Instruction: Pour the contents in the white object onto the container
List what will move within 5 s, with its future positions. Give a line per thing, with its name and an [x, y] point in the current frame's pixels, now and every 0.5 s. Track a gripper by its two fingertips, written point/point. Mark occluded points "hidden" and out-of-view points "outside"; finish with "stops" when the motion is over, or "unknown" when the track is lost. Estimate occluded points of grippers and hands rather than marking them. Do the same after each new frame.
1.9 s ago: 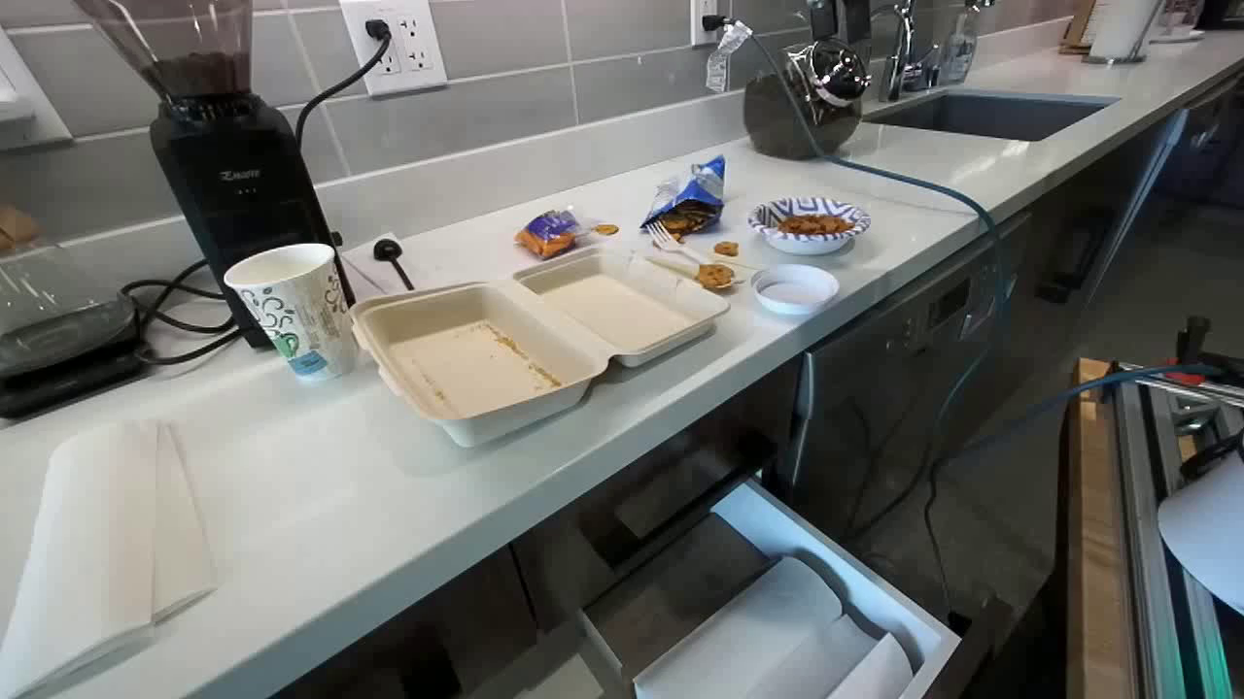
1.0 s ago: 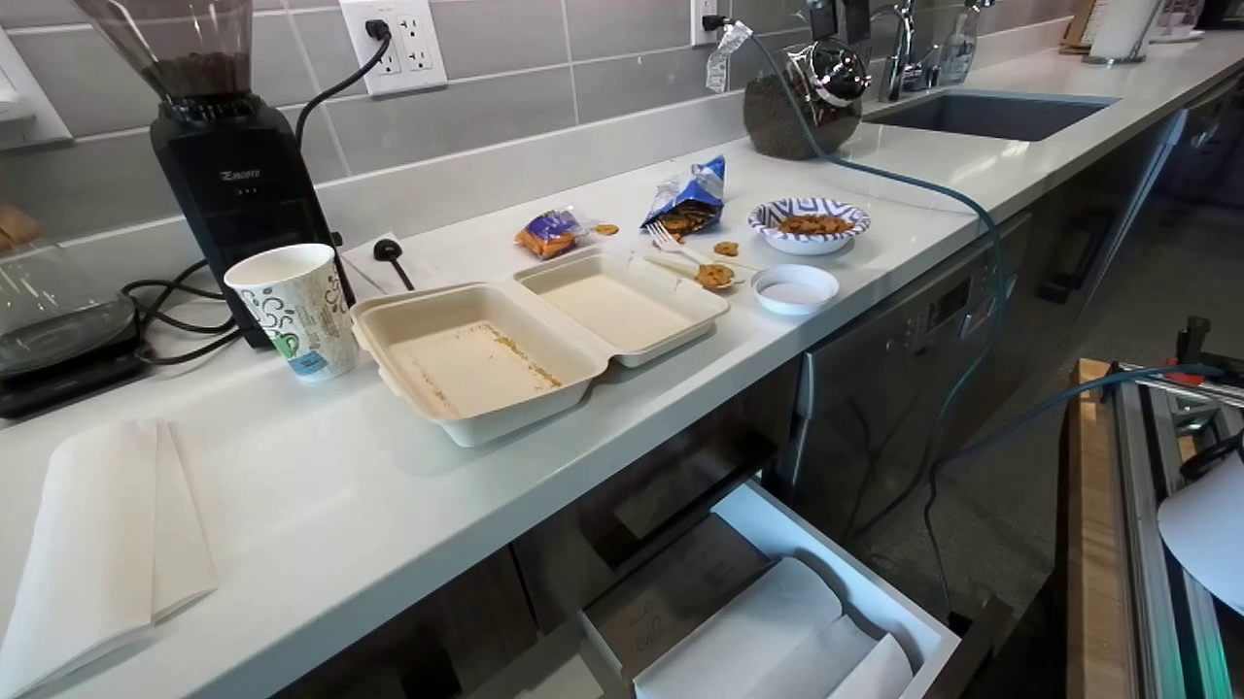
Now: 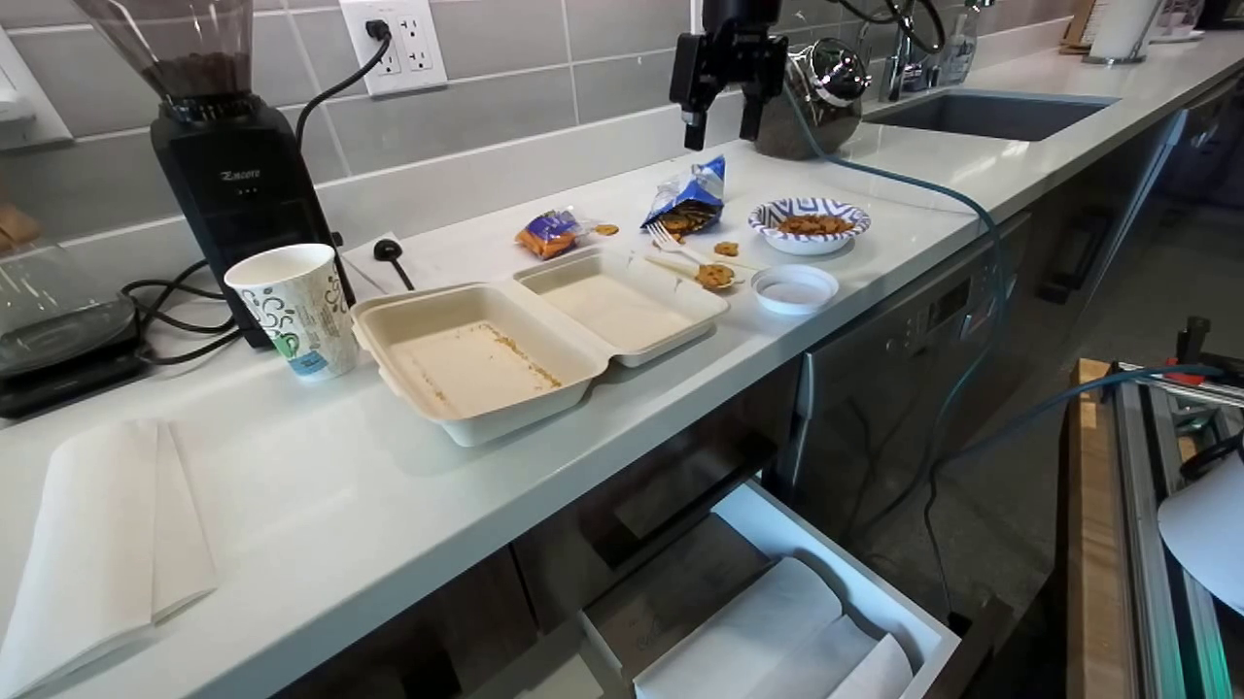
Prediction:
gripper: [746, 139]/[697, 150] [746, 138]/[697, 149] [742, 164]/[694, 183] [729, 194]/[682, 215] [717, 220]/[671, 242] [713, 237]/[671, 258] [704, 253]/[681, 265] [698, 251]/[670, 265] [692, 259]/[670, 271] stops

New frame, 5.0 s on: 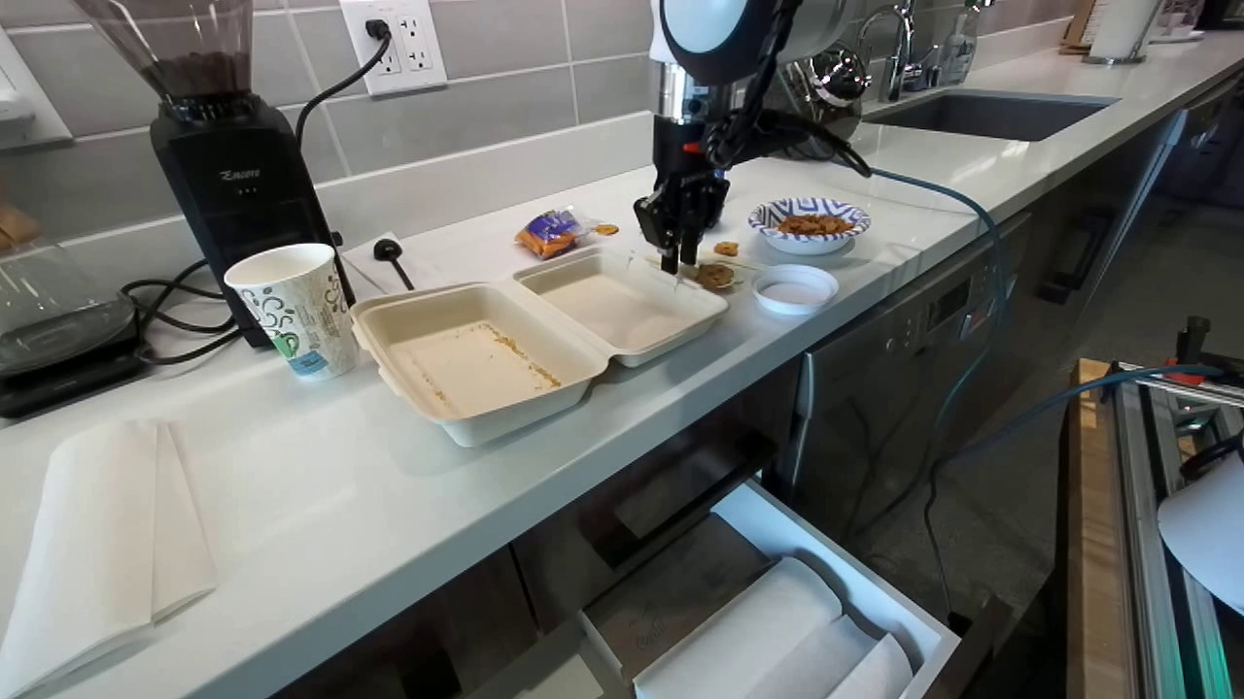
white plastic spoon: [694, 274] [694, 274] [694, 274] [694, 274] [694, 274] [694, 272] [695, 256] [697, 239] [689, 224] [664, 219] [637, 223]
brown pretzel crisps: [713, 276] [713, 276] [713, 276] [713, 276] [715, 274] [715, 272] [718, 256] [722, 239] [714, 224] [689, 219] [663, 224]
gripper: [687, 263]/[670, 271] [688, 263]/[673, 270] [686, 265]/[675, 270] [686, 266]/[677, 270] [687, 266]/[680, 269] [688, 265]/[680, 268] [681, 256]/[675, 259] [693, 241]/[686, 245] [688, 222]/[681, 226] [662, 218]/[655, 222] [628, 217]/[620, 221]

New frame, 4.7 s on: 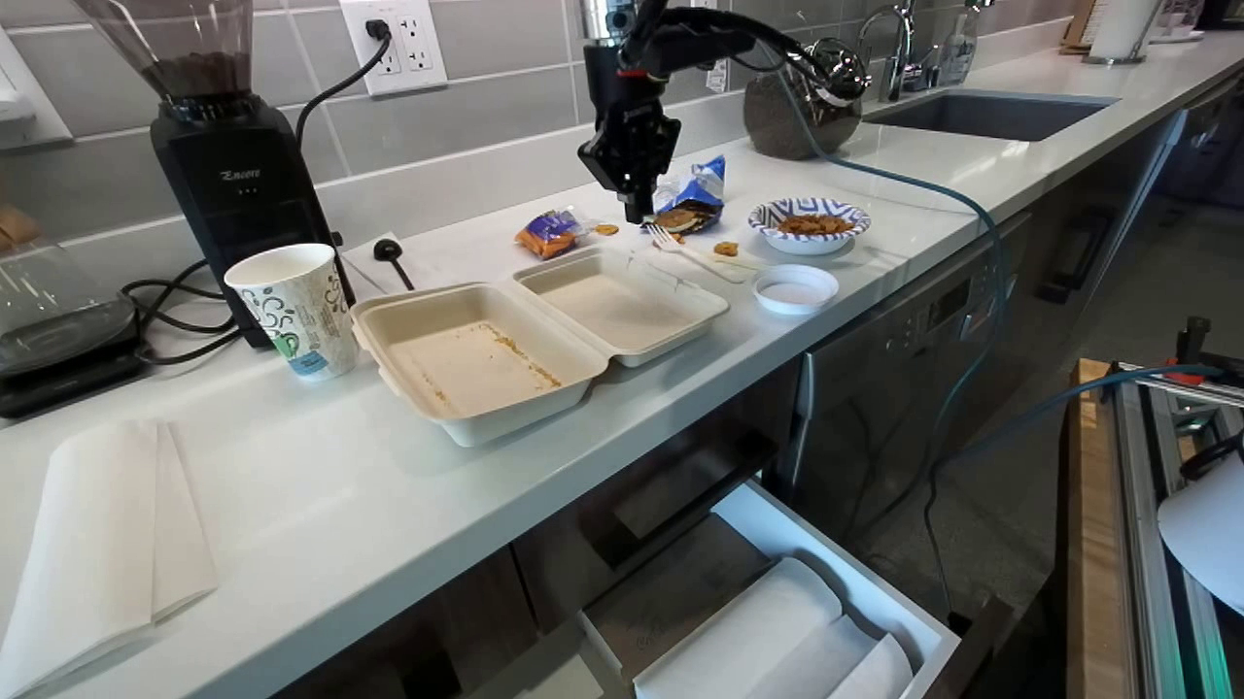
white plastic spoon: [649, 219] [627, 227] [604, 234] [581, 242] [551, 260] [517, 275] [474, 279] [438, 268] [424, 251] [409, 234] [395, 220]
brown pretzel crisps: [674, 219] [653, 227] [631, 235] [608, 244] [579, 263] [546, 281] [503, 288] [468, 281] [456, 268] [443, 255] [449, 268]
gripper: [645, 216]/[637, 220] [617, 218]/[608, 222] [613, 220]/[604, 224] [576, 240]/[567, 245] [548, 261]/[538, 266] [513, 273]/[503, 279] [475, 278]/[464, 283] [430, 261]/[418, 266] [419, 241]/[407, 246] [407, 222]/[395, 226] [383, 212]/[370, 215]

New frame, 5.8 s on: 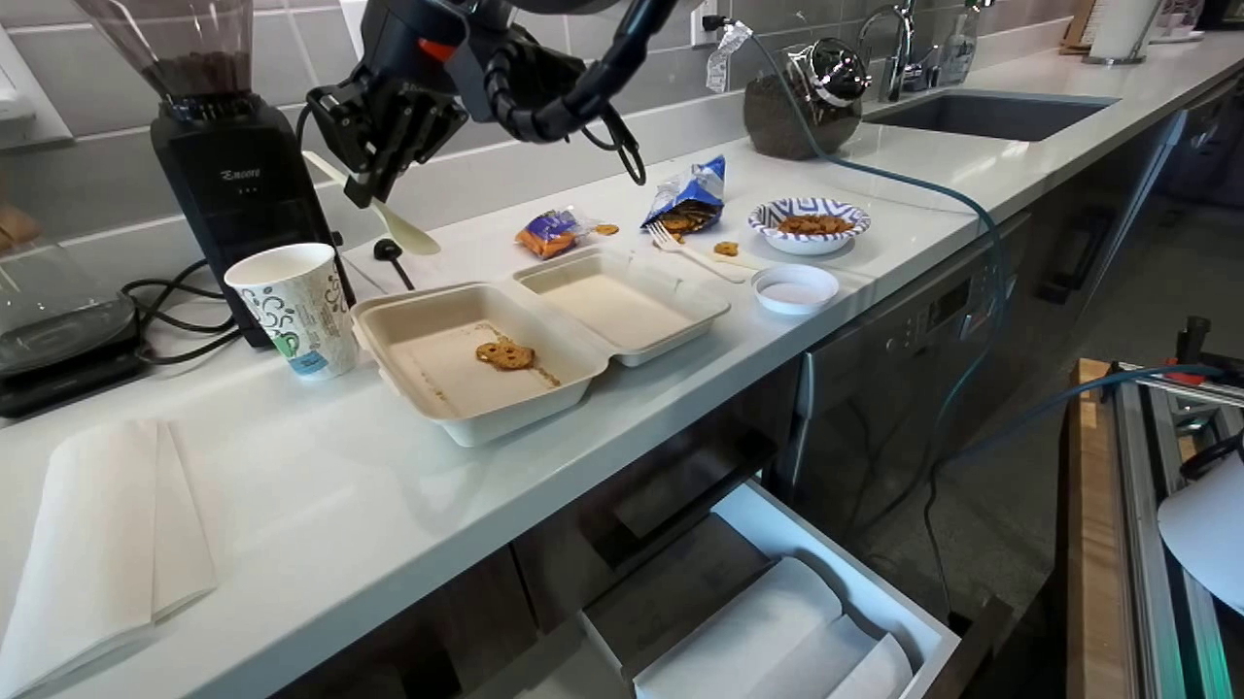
white plastic spoon: [375, 206] [369, 208] [437, 214] [560, 206] [571, 204] [616, 188] [655, 195] [674, 219] [683, 245] [690, 259] [688, 269]
gripper: [370, 197]/[357, 200] [359, 199]/[346, 202] [434, 206]/[423, 209] [553, 202]/[545, 205] [556, 205]/[547, 208] [613, 179]/[605, 183] [655, 188]/[647, 191] [664, 211]/[657, 215] [676, 238]/[669, 242] [683, 250]/[676, 253] [683, 259]/[676, 263]

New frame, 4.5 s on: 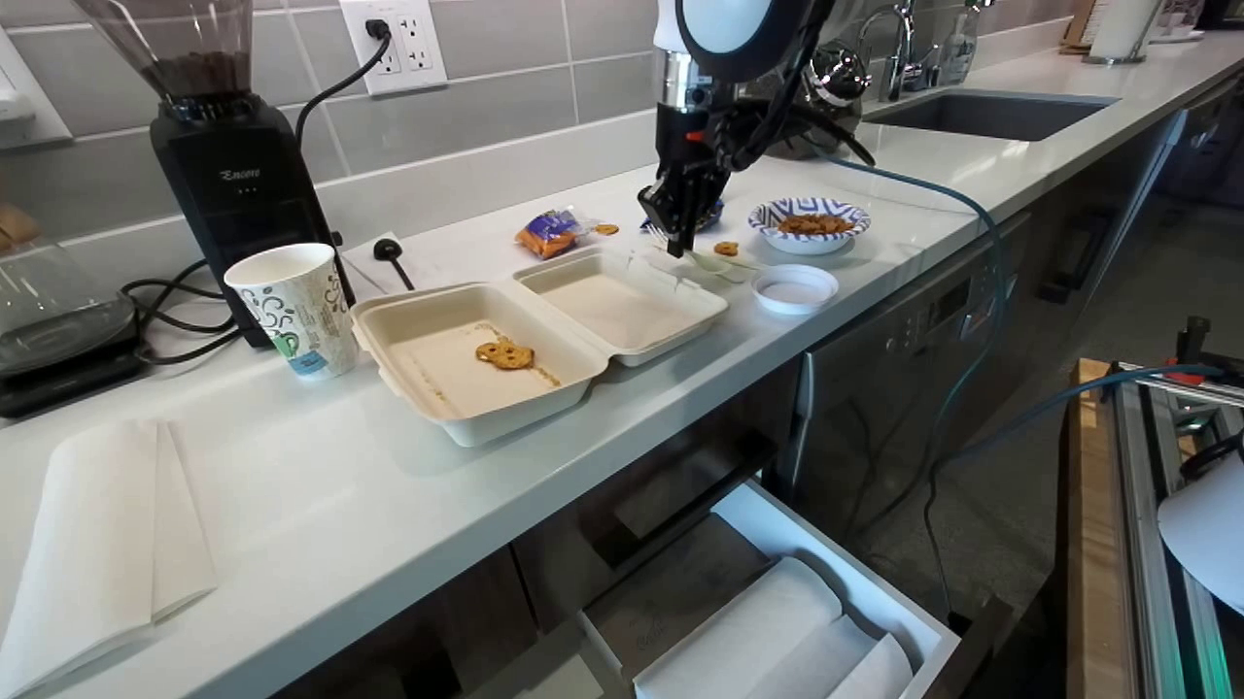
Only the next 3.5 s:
gripper: [683, 251]/[676, 254] [682, 259]/[675, 263] [687, 250]/[660, 265] [693, 222]/[646, 245] [690, 206]/[643, 228] [690, 182]/[641, 204] [701, 160]/[651, 182] [711, 148]/[660, 171]

